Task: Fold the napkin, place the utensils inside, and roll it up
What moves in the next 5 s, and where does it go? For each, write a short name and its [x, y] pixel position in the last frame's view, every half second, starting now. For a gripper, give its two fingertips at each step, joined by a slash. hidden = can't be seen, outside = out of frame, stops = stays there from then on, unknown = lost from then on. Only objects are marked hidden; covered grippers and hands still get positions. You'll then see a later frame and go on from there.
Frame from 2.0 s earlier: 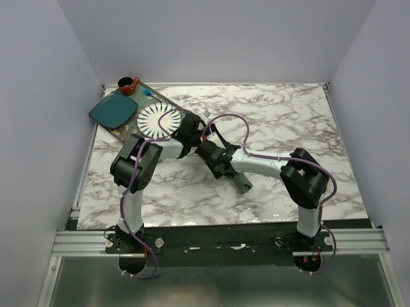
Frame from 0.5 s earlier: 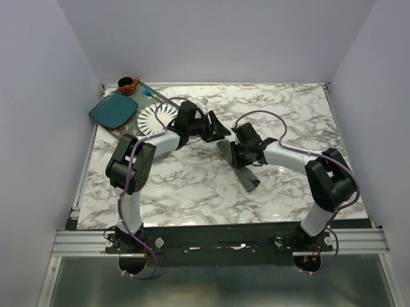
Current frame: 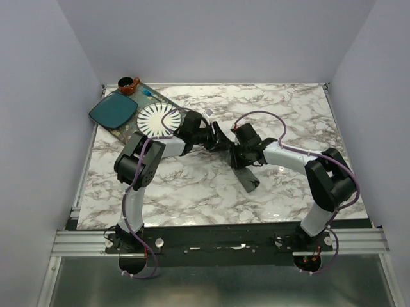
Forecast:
dark gray rolled napkin: [238, 166] [240, 166] [240, 166] [239, 166] [248, 160] [259, 154] [256, 158] [253, 162] [250, 164] stops
robot's left gripper: [228, 148]/[233, 144] [227, 149]/[233, 145] [227, 149]/[232, 145] [226, 148]/[231, 144] [218, 134]/[223, 129] [223, 140]/[228, 136] [228, 146]/[233, 142] [231, 147]/[236, 144] [244, 146]/[246, 144] [249, 142]/[250, 141] [252, 147]/[253, 147]
robot's right gripper: [232, 166]/[239, 164] [232, 169]/[248, 163] [232, 171]/[247, 163] [233, 166]/[239, 164] [239, 161]/[244, 161] [257, 150]/[261, 152] [262, 136]/[266, 139] [254, 155]/[257, 157] [244, 162]/[248, 164] stops

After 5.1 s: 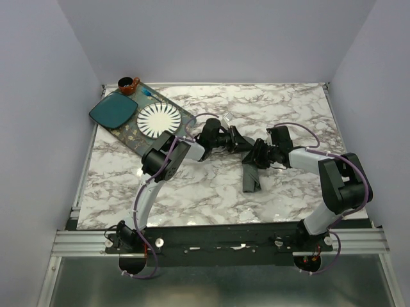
robot's left gripper: [252, 147]/[253, 147] [253, 148]/[253, 147] [252, 147]/[252, 147] [251, 147]/[252, 147] [251, 147]/[252, 147] [251, 147]/[252, 147] [251, 147]/[252, 147] [248, 144]/[251, 141] [243, 133]/[246, 131] [232, 145]/[232, 145] [234, 162]/[234, 162]
robot's right gripper: [243, 162]/[249, 165] [244, 162]/[257, 167] [250, 154]/[255, 156] [246, 167]/[248, 167] [245, 172]/[247, 173] [243, 177]/[245, 177] [244, 187]/[246, 187] [247, 162]/[254, 164] [247, 160]/[257, 163] [248, 159]/[259, 162] [250, 158]/[261, 161]

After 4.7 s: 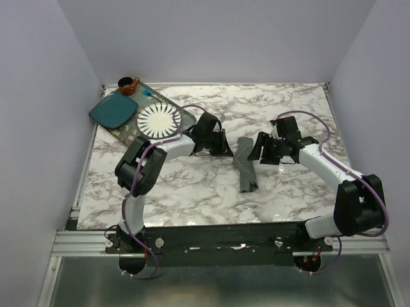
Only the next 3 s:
robot's left gripper: [233, 155]/[233, 155] [236, 161]/[236, 161] [240, 162]/[240, 162] [239, 165]/[239, 165] [229, 166]/[230, 166] [226, 147]/[230, 148] [206, 121]/[216, 129]
robot's right gripper: [249, 158]/[260, 162] [250, 158]/[261, 161] [248, 158]/[260, 162] [248, 159]/[262, 163] [248, 160]/[265, 163] [263, 160]/[279, 162] [310, 159]/[329, 161]

